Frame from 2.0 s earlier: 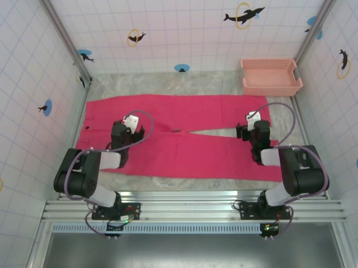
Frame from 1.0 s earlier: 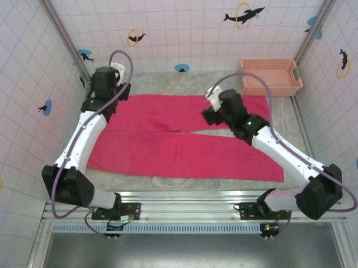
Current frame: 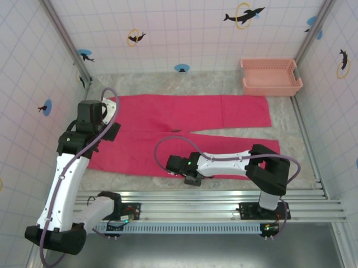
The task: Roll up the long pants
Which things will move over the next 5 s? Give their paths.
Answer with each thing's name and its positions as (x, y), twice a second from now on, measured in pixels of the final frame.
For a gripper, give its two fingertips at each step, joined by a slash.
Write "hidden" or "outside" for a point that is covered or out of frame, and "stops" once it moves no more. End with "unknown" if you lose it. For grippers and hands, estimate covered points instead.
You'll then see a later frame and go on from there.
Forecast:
red long pants: (173, 137) (173, 135) (176, 132) (177, 129) (176, 128) (175, 127) (179, 122) (181, 118) stops
robot's left gripper: (90, 114)/(112, 124) (95, 123)/(115, 135) (113, 131)/(127, 147) (123, 138)/(134, 155) (126, 148)/(137, 165) (129, 142)/(129, 142) (129, 103)/(129, 103) (132, 95)/(133, 97) (128, 90)/(138, 104) (129, 95)/(139, 108) (129, 96)/(139, 110)
robot's right gripper: (194, 178)/(197, 164) (196, 170)/(196, 170) (190, 148)/(190, 148) (190, 127)/(190, 127) (190, 123)/(190, 123) (194, 121)/(194, 121) (200, 111)/(200, 111) (197, 100)/(197, 100) (200, 98)/(210, 90) (219, 133)/(231, 127) (218, 156)/(229, 154)

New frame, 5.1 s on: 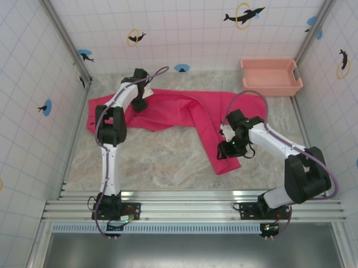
red long pants: (181, 116) (180, 113) (177, 111) stops
robot's left gripper: (129, 97)/(139, 110) (126, 96)/(136, 110) (123, 93)/(133, 107) (115, 92)/(125, 107) (113, 101)/(122, 117) (104, 124)/(115, 139) (101, 138)/(108, 147) (100, 139)/(100, 139) (94, 135)/(110, 144) (103, 132)/(112, 136) (101, 134)/(111, 139)
robot's right gripper: (218, 158)/(228, 157) (233, 132)/(233, 132) (262, 98)/(262, 98) (260, 89)/(260, 89) (257, 90)/(257, 90) (255, 90)/(255, 90) (255, 90)/(255, 90) (255, 88)/(255, 88) (254, 87)/(254, 87) stops

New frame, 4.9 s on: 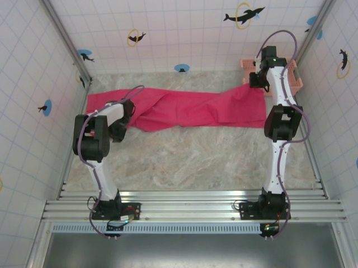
red long pants: (175, 109) (176, 109) (177, 108) (179, 106) (183, 108) (186, 110) (188, 112) stops
robot's left gripper: (102, 137)/(112, 142) (100, 133)/(110, 138) (99, 135)/(110, 141) (105, 136)/(105, 136) (103, 144)/(103, 144) (102, 146)/(113, 152) (108, 141)/(121, 149) (115, 139)/(129, 145) (123, 132)/(134, 136) (128, 135)/(128, 135) (125, 127)/(125, 127)
robot's right gripper: (255, 85)/(255, 85) (254, 84)/(254, 84) (256, 80)/(256, 80) (261, 77)/(261, 77) (275, 84)/(275, 84) (292, 95)/(292, 95) (282, 90)/(282, 90) (279, 89)/(279, 89) stops

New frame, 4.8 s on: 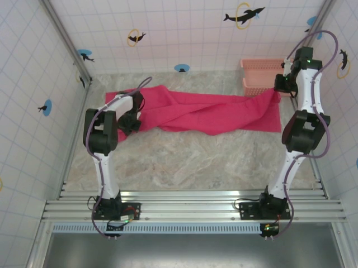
robot's left gripper: (127, 135)/(127, 135) (110, 95)/(110, 95) (116, 96)/(116, 96) (104, 88)/(119, 81) (104, 86)/(121, 81) (105, 87)/(122, 83) (106, 89)/(123, 86) (109, 91)/(126, 90) (116, 90)/(134, 90) (117, 93)/(134, 93) (118, 93)/(135, 94)
robot's right gripper: (277, 89)/(277, 89) (278, 96)/(278, 96) (277, 96)/(277, 96) (271, 94)/(271, 94) (260, 91)/(260, 91) (260, 106)/(260, 106) (266, 109)/(266, 110) (281, 94)/(291, 97) (268, 132)/(278, 137) (267, 130)/(275, 135) (284, 131)/(291, 137)

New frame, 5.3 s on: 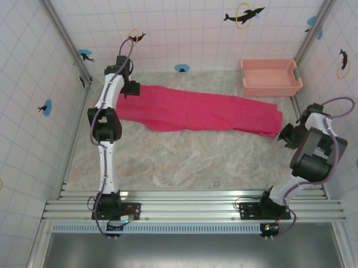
robot's left gripper: (119, 93)/(136, 94) (120, 94)/(137, 95) (120, 95)/(137, 96) (120, 96)/(137, 96) (120, 96)/(138, 97) (121, 100)/(138, 101) (121, 101)/(138, 102) (122, 102)/(139, 102) (122, 102)/(139, 102) (127, 102)/(144, 102) (174, 105)/(191, 107)
robot's right gripper: (278, 139)/(284, 145) (269, 135)/(276, 140) (271, 129)/(278, 133) (270, 125)/(273, 126) (272, 126)/(272, 126) (291, 132)/(291, 132) (275, 129)/(285, 136) (274, 129)/(282, 136) (279, 120)/(288, 129) (274, 125)/(279, 129) (279, 125)/(279, 126)

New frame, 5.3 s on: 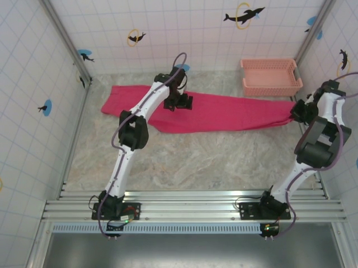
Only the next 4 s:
red long pants: (194, 111) (201, 116) (209, 120) (207, 121) (200, 124) stops
robot's left gripper: (175, 109)/(191, 109) (177, 116)/(193, 115) (206, 126)/(223, 123) (180, 104)/(194, 94) (125, 117)/(141, 108) (125, 124)/(142, 116) (148, 117)/(166, 115) (162, 137)/(179, 133) (164, 135)/(181, 128)
robot's right gripper: (290, 117)/(290, 118) (284, 105)/(285, 106) (275, 73)/(275, 73) (230, 76)/(230, 76) (176, 99)/(176, 99) (149, 116)/(158, 117) (226, 93)/(236, 97) (237, 129)/(248, 133) (235, 135)/(242, 137)

